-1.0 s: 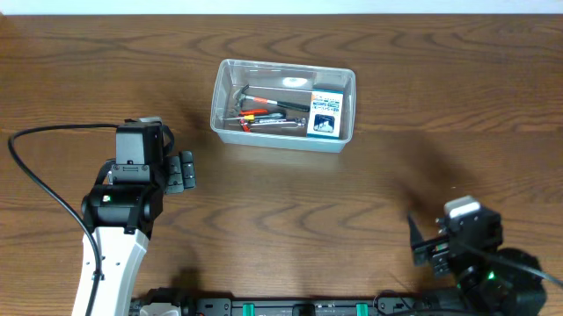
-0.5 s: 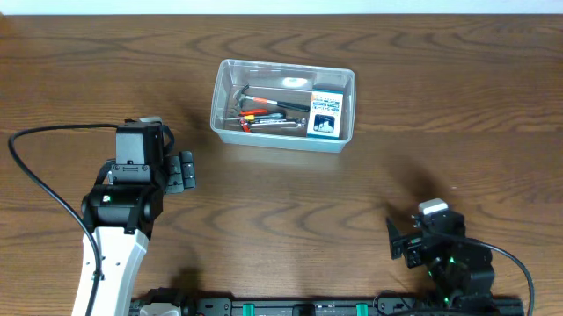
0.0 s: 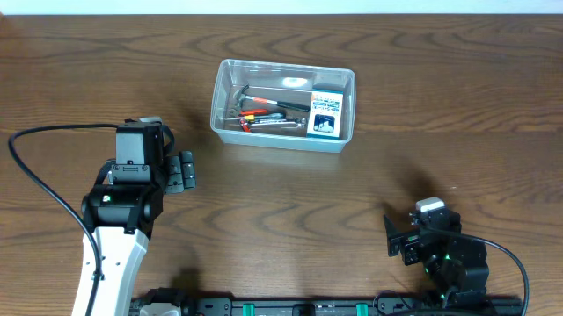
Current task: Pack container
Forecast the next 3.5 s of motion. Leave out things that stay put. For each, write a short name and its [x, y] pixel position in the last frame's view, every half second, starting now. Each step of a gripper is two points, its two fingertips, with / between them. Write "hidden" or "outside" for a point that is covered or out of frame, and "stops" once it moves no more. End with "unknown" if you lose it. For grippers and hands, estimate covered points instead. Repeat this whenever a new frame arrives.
left gripper: [183, 169]/[110, 171] [183, 169]/[110, 171] [177, 186]/[103, 195] [175, 184]/[107, 196] [173, 177]/[113, 192] [172, 171]/[118, 188] stops

